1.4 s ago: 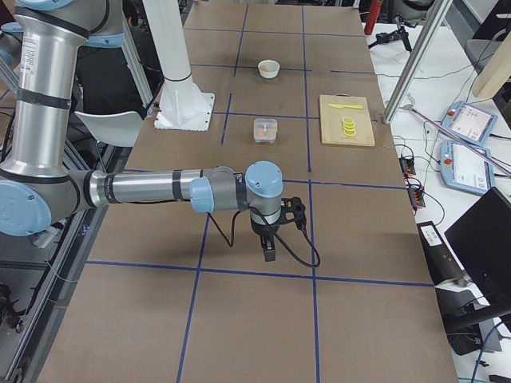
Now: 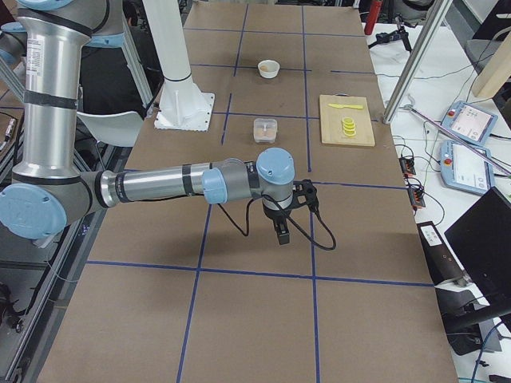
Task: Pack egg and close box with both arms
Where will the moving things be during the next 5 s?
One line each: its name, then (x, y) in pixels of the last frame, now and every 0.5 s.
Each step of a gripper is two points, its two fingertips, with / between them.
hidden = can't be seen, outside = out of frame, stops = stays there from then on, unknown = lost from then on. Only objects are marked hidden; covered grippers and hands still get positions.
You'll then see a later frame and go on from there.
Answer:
robot's left gripper: outside outside outside (305, 17)/(298, 23) (289, 44)/(282, 50) (278, 58)/(269, 63) (275, 60)/(265, 65) (274, 62)/(264, 67) (272, 65)/(262, 69) stops
robot's right gripper: (274, 215)/(281, 241) (284, 207)/(294, 231) (286, 201)/(297, 225) (287, 201)/(297, 226) (286, 202)/(296, 227) (285, 203)/(295, 228) stops

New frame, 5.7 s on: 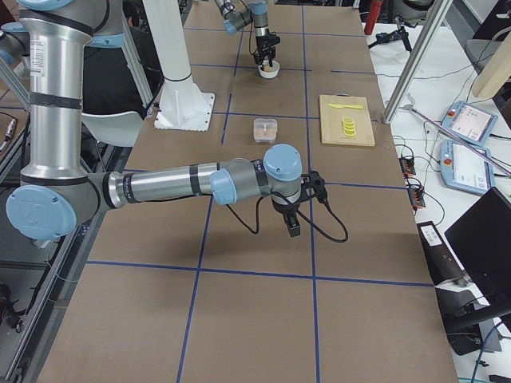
brown egg: (267, 69) (268, 68) (268, 68) (272, 66) (276, 64) (274, 76) (270, 91) (268, 102) (266, 110) (264, 114) (262, 118)
robot's left gripper: (270, 69)/(262, 73) (270, 70)/(262, 73) (269, 70)/(263, 73) (274, 67)/(267, 69) (279, 67)/(272, 69) (280, 78)/(273, 79) (273, 94)/(266, 96) (270, 106)/(263, 109) (269, 115)/(262, 117) (267, 119)/(260, 122) (265, 121)/(257, 124)

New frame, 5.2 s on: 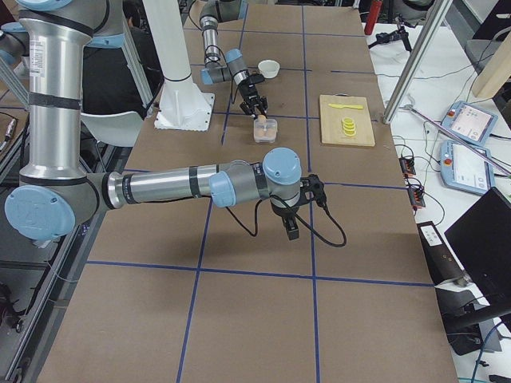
robot's left gripper: (265, 121)/(257, 124) (265, 122)/(256, 124) (265, 122)/(256, 125) (265, 118)/(255, 121) (269, 104)/(256, 109) (281, 83)/(269, 89) (300, 44)/(294, 54) (305, 10)/(303, 21) outside outside outside
robot's right gripper: (283, 209)/(291, 234) (283, 209)/(291, 234) (283, 209)/(291, 235) (282, 209)/(291, 234) (282, 209)/(291, 234) (282, 209)/(291, 234) (283, 209)/(291, 234) (283, 207)/(292, 233) (287, 198)/(293, 224) (285, 173)/(289, 197) (277, 150)/(278, 169)

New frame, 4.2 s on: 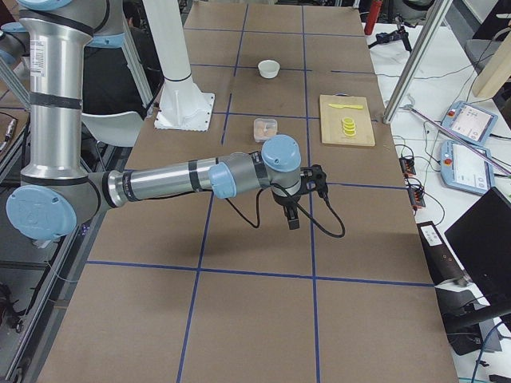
robot's right gripper: (287, 191)/(293, 217) (283, 162)/(285, 183) (273, 146)/(273, 163) (266, 129)/(266, 144) (269, 101)/(268, 116) (275, 102)/(274, 117) (284, 123)/(286, 138) (295, 164)/(301, 182) (287, 213)/(296, 237) (266, 233)/(270, 260) (265, 234)/(269, 260)

